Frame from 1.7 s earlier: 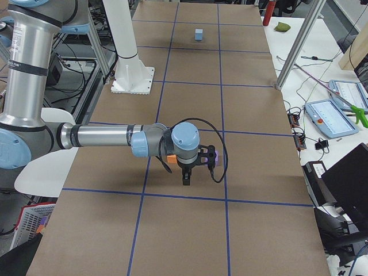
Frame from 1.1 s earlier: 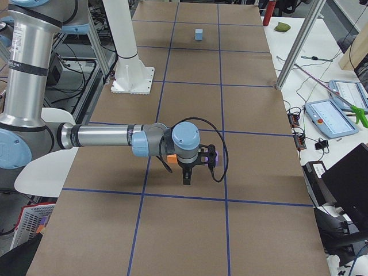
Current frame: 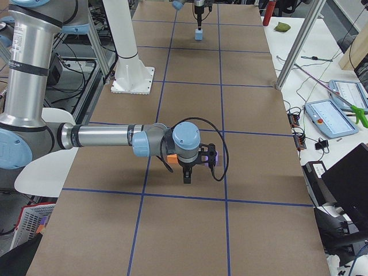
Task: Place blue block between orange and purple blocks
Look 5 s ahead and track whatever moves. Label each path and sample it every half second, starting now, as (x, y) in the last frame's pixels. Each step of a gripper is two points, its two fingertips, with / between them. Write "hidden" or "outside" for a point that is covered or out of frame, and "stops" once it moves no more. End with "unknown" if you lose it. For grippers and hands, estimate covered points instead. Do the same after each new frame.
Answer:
light blue block: (199, 34) (199, 35) (198, 35) (198, 37) (197, 52) (195, 67) (194, 88) (193, 101) (194, 102) (194, 104) hidden
robot's left gripper: (198, 28)/(198, 33) (196, 31)/(196, 37) (198, 34)/(197, 40) (197, 36)/(197, 40) (199, 44)/(200, 47) (194, 67)/(196, 71) (193, 91)/(195, 96) (194, 102)/(195, 107) (194, 101)/(195, 109) (194, 94)/(195, 103) (197, 79)/(198, 86)
robot's right gripper: (188, 159)/(188, 178) (188, 159)/(187, 179) (187, 159)/(187, 178) (188, 158)/(187, 178) (188, 156)/(188, 176) (186, 155)/(187, 175) (184, 148)/(185, 168) (183, 145)/(185, 164) (185, 140)/(186, 158) (191, 129)/(192, 147) (203, 110)/(202, 126)

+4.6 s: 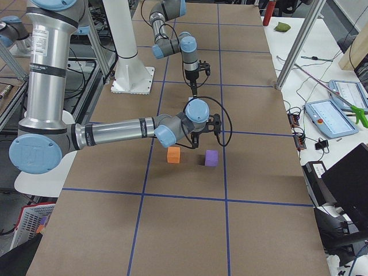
light blue block: (194, 104) hidden hidden hidden (194, 104) (194, 104) (194, 104) (195, 104) (195, 111) (196, 124) (196, 137)
robot's left gripper: (194, 91)/(195, 100) (197, 75)/(199, 82) (198, 59)/(198, 65) stops
robot's right gripper: (194, 126)/(194, 143) (204, 107)/(202, 122) (201, 92)/(198, 105) (198, 91)/(195, 102) (193, 93)/(191, 104) (192, 96)/(192, 107) (190, 100)/(191, 110) (191, 102)/(192, 110) (194, 102)/(194, 108) (197, 116)/(196, 125) (194, 139)/(192, 148)

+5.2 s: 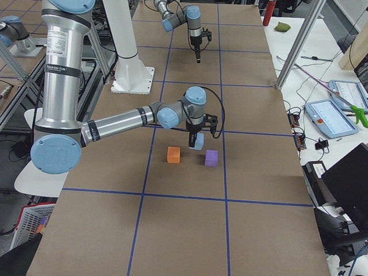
light blue block: (197, 141) (196, 148) (194, 152) (191, 154) stops
robot's left gripper: (197, 58)/(198, 64) (197, 58)/(198, 64) (197, 58)/(198, 64) (197, 58)/(198, 64) (197, 58)/(198, 64) (196, 58)/(197, 64) (197, 58)/(197, 64) (197, 58)/(197, 64) (197, 54)/(198, 60) (198, 35)/(196, 42) (204, 10)/(201, 16)
robot's right gripper: (194, 141)/(192, 150) (194, 145)/(192, 154) (189, 148)/(188, 157) (189, 150)/(187, 159) (191, 150)/(189, 159) (192, 152)/(190, 160) (192, 149)/(190, 162) (190, 145)/(188, 159) (194, 141)/(191, 156) (198, 144)/(197, 161) (203, 147)/(203, 165)

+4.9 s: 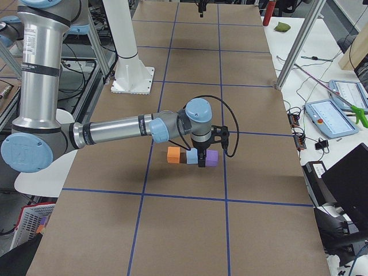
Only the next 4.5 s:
robot's left gripper: (202, 16)/(200, 21) outside/(205, 5) outside/(203, 4) outside/(203, 1) outside/(200, 1) stops
robot's right gripper: (203, 146)/(203, 164) (203, 147)/(204, 165) (203, 147)/(203, 165) (200, 149)/(201, 167) (197, 151)/(197, 169) (194, 153)/(195, 171) (192, 154)/(193, 173) (193, 153)/(193, 171) stops

